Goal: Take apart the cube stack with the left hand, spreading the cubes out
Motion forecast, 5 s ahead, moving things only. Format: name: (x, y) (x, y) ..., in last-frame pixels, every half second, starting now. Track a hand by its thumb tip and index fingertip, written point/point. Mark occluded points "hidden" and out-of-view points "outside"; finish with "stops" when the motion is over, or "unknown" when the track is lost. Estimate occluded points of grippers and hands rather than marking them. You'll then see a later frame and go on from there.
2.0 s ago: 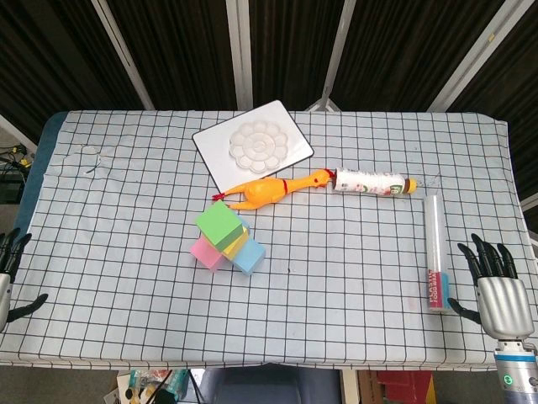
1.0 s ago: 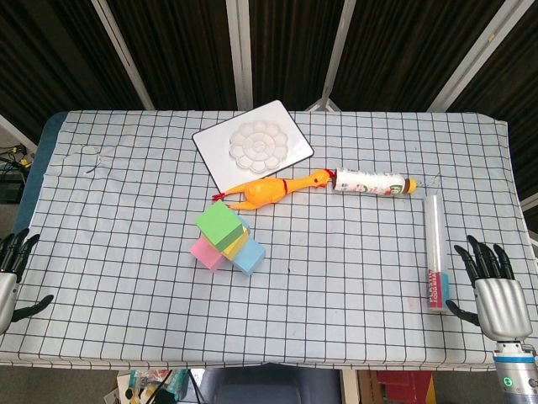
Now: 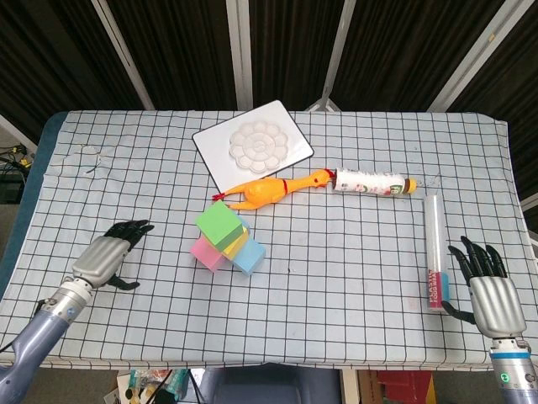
pink cube: (209, 252) (209, 252) (211, 252) (211, 252) (210, 252) (210, 252) (217, 253) (219, 255) (211, 254) (200, 242) (162, 243)
light blue cube: (234, 229) (234, 229) (234, 229) (236, 229) (236, 229) (236, 229) (243, 231) (254, 235) stops
light blue cube: (247, 255) (247, 255) (248, 255) (250, 256) (250, 256) (250, 256) (256, 258) (266, 263) stops
yellow cube: (229, 240) (229, 240) (230, 240) (231, 240) (231, 240) (231, 240) (238, 241) (250, 246) stops
green cube: (219, 226) (219, 226) (220, 225) (222, 226) (222, 226) (222, 226) (233, 226) (245, 232) stops
left robot hand: (139, 284)/(154, 226) (184, 289)/(200, 232) (203, 281)/(209, 230) (202, 275)/(208, 221) (193, 273)/(203, 215) (193, 272)/(204, 215) (208, 274)/(216, 221) (219, 279)/(230, 225) (210, 275)/(222, 221) (202, 262)/(215, 212) (165, 262)/(179, 212)

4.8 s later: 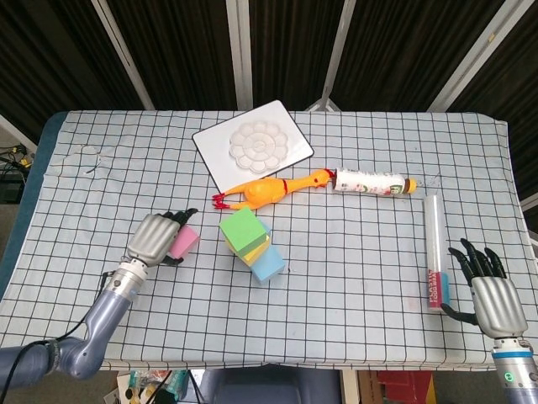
pink cube: (180, 241) (135, 247) (130, 254) (126, 256) stops
light blue cube: (254, 235) (254, 235) (254, 235) (254, 235) (254, 235) (254, 235) (254, 235) (254, 235) hidden (214, 218) (167, 205)
light blue cube: (266, 263) (266, 263) (266, 263) (266, 263) (266, 263) (266, 263) (267, 263) (272, 266) (280, 269) hidden (279, 266)
yellow cube: (248, 246) (248, 246) (248, 246) (248, 246) (248, 246) (248, 246) (249, 245) (258, 248) (273, 257) (286, 277) (296, 296)
green cube: (243, 231) (243, 231) (243, 231) (243, 231) (243, 231) (243, 231) (245, 231) (258, 234) (282, 262) (294, 309) (290, 332)
left robot hand: (182, 259)/(198, 210) (139, 266)/(152, 215) (132, 273)/(148, 222) (133, 271)/(148, 216) (162, 255)/(175, 199) (205, 249)/(219, 196) (229, 251)/(246, 199) (246, 255)/(266, 203) (254, 252)/(272, 201) (226, 236)/(239, 185) (179, 221)/(192, 171)

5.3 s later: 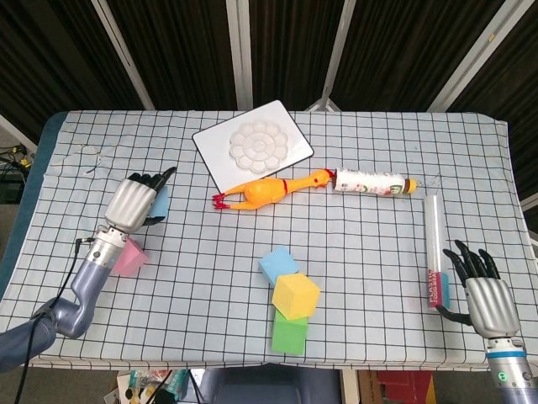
light blue cube: (152, 202) (175, 197) hidden (177, 196) stops
light blue cube: (279, 266) (279, 266) (279, 266) (279, 266) (279, 266) (279, 266) (282, 266) (279, 262) (259, 243) (240, 223) hidden
yellow cube: (296, 296) (296, 296) (296, 296) (296, 296) (296, 296) (296, 296) (300, 292) (307, 286) stops
green cube: (290, 332) (290, 332) (290, 332) (290, 332) (290, 332) (290, 332) (293, 326) (298, 317) stops
left robot hand: (164, 217)/(176, 168) (178, 212)/(193, 163) (198, 223)/(215, 170) (220, 256)/(242, 200) (217, 286)/(246, 233) (242, 284)/(272, 234) (271, 285)/(301, 238) (276, 279)/(305, 234) (257, 259)/(284, 215) (240, 246)/(265, 200) (226, 265)/(246, 209)

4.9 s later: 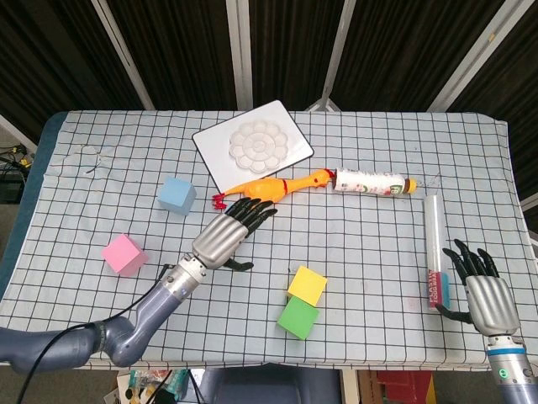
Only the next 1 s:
left robot hand: (253, 265)/(277, 210) (117, 263)/(125, 205) (93, 305)/(90, 245)

